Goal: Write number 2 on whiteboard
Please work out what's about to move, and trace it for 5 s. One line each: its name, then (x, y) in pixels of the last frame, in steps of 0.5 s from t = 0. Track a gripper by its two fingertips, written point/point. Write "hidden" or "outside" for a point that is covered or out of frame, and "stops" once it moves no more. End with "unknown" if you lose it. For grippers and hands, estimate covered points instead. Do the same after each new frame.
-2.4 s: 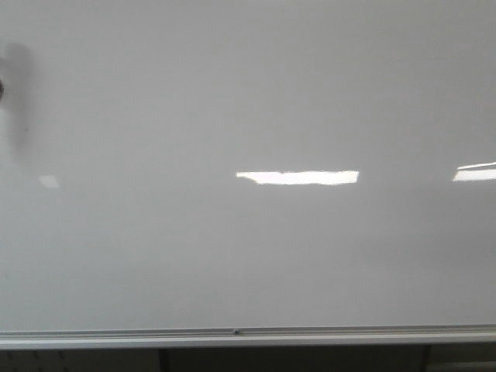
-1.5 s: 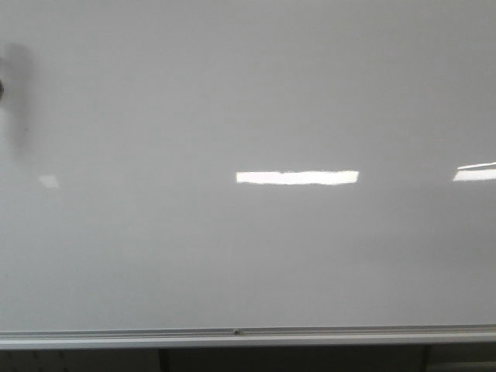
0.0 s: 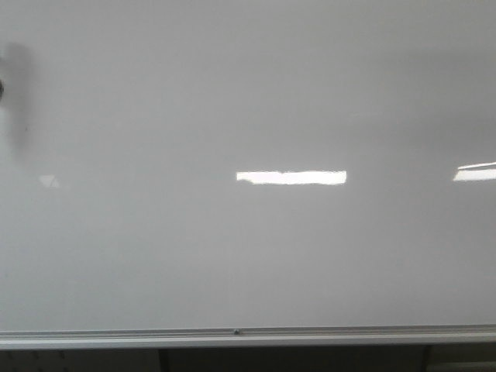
left gripper: outside outside outside outside outside (5, 71)/(5, 115) (16, 71)/(4, 109) (13, 77)/(0, 99) outside outside (23, 8)/(35, 0)

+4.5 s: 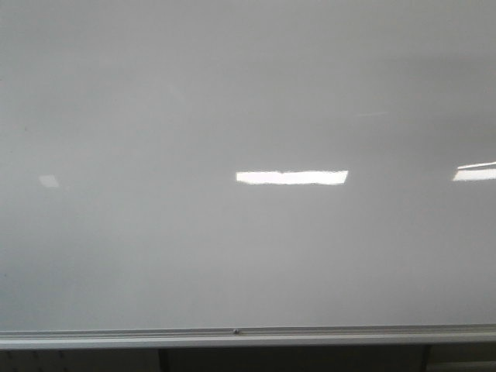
white marker with taped magnet: hidden hidden (27, 8) (47, 18) (59, 25) (59, 25) (58, 26) (179, 6) (437, 15) (487, 33) (478, 23)
left gripper: outside (23, 8)/(35, 0) (37, 23)/(53, 7) (57, 51)/(75, 30) (64, 62)/(81, 40) (64, 62)/(81, 40) (61, 65)/(80, 43) outside outside outside outside

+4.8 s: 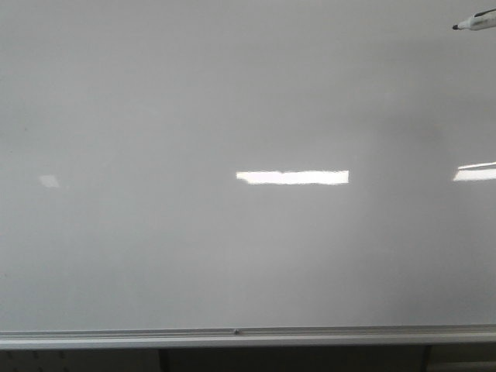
white marker with taped magnet: (487, 19) (467, 29) (448, 38) (449, 58) (457, 81) (440, 88) (466, 48) (456, 27) (405, 11) (380, 2) (380, 2)
left gripper: outside outside outside outside outside outside outside outside (186, 7)/(194, 0) (211, 17)/(224, 5) (253, 35)/(276, 13)
right gripper: outside outside (447, 26)/(458, 53) (452, 48)/(464, 75) (457, 77)/(473, 104) (440, 83)/(456, 110) (478, 56)/(483, 74) outside outside outside outside

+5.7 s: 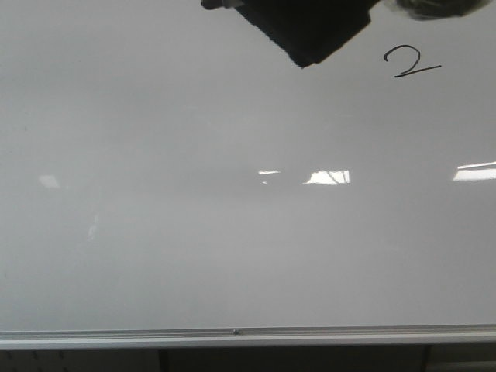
white marker with taped magnet: (380, 2) (210, 4) (40, 7) hidden hidden (3, 54) (4, 80) (4, 87) stops
left gripper: (314, 60)/(350, 25) (179, 38)/(205, 14) (45, 15)/(60, 4) outside outside (30, 71)/(6, 88) (36, 87)/(22, 104) outside outside outside outside

